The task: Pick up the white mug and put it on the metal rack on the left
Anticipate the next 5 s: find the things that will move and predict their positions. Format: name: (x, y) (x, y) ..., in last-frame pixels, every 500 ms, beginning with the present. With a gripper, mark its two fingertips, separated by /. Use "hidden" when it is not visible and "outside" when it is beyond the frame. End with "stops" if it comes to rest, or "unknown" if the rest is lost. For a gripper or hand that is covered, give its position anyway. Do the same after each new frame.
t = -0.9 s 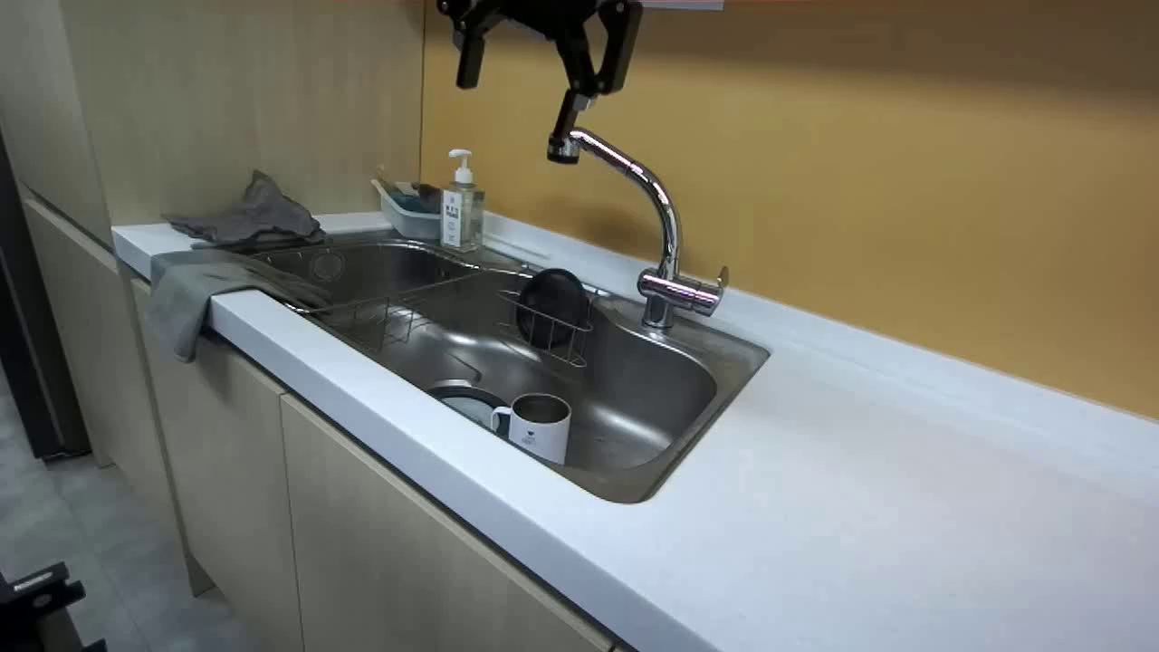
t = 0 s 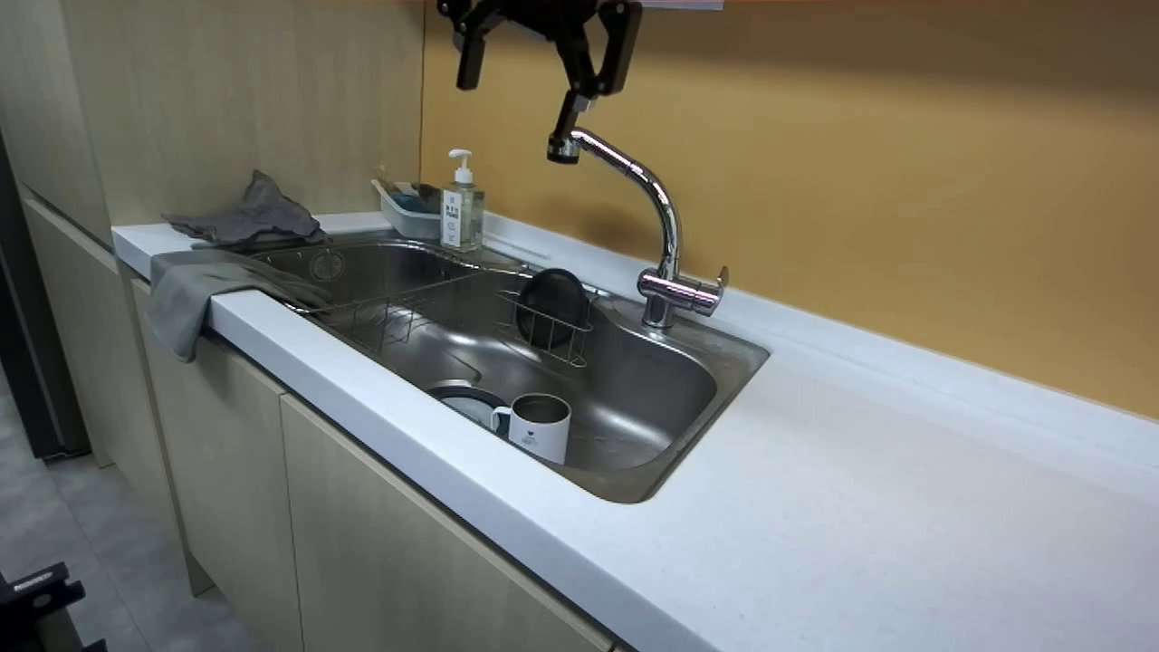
white mug: (536, 429) (536, 429) (536, 429) (536, 429) (536, 429) (536, 429) (536, 429) (539, 428) (547, 427) (548, 413) (515, 342)
gripper: (560, 135)/(472, 92) (584, 184)/(501, 150) (583, 260)/(510, 236) (572, 290)/(505, 267) (553, 344)/(492, 322) (537, 391)/(485, 371) (555, 405)/(505, 384) (540, 413)/(513, 400) (532, 407)/(528, 405) (540, 393)/(537, 392) (505, 317)/(502, 316)

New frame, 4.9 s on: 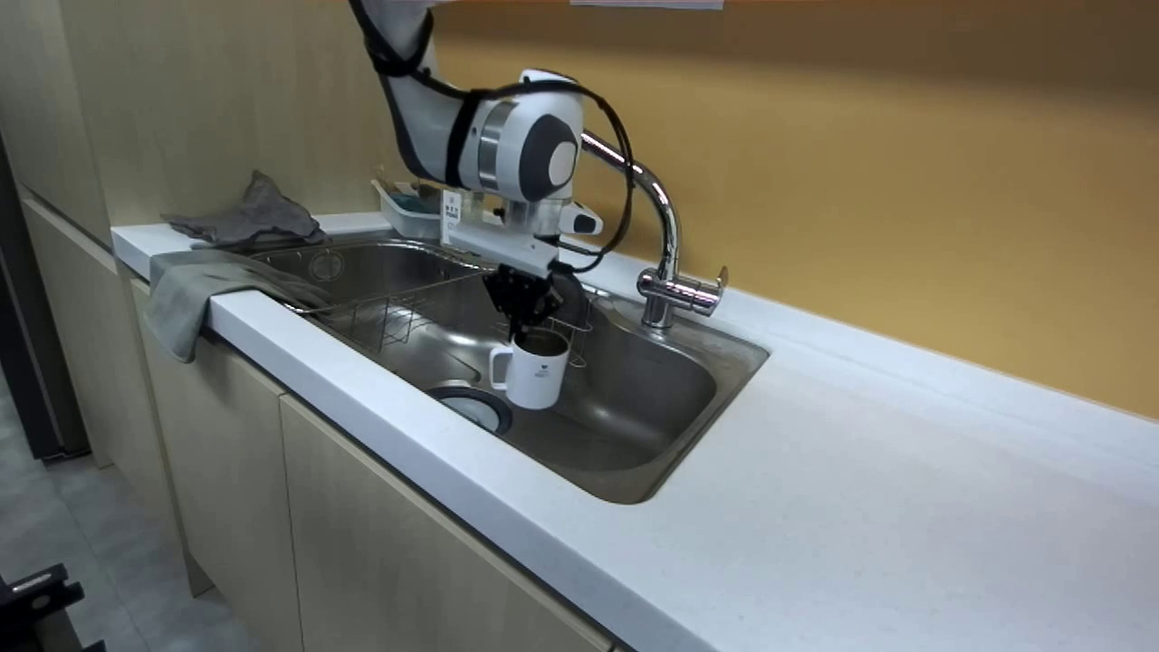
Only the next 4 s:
white mug: (532, 368) (468, 271) (443, 267) (422, 270) (401, 273) (381, 277) (364, 284) (361, 308) (363, 308)
gripper: (519, 343)/(516, 341) (454, 246)/(450, 245) (422, 216)/(418, 215) (400, 246)/(397, 245) (393, 232)/(389, 231) (364, 226)/(361, 226) (339, 266)/(336, 266) (338, 290)/(335, 290) (355, 286)/(339, 286)

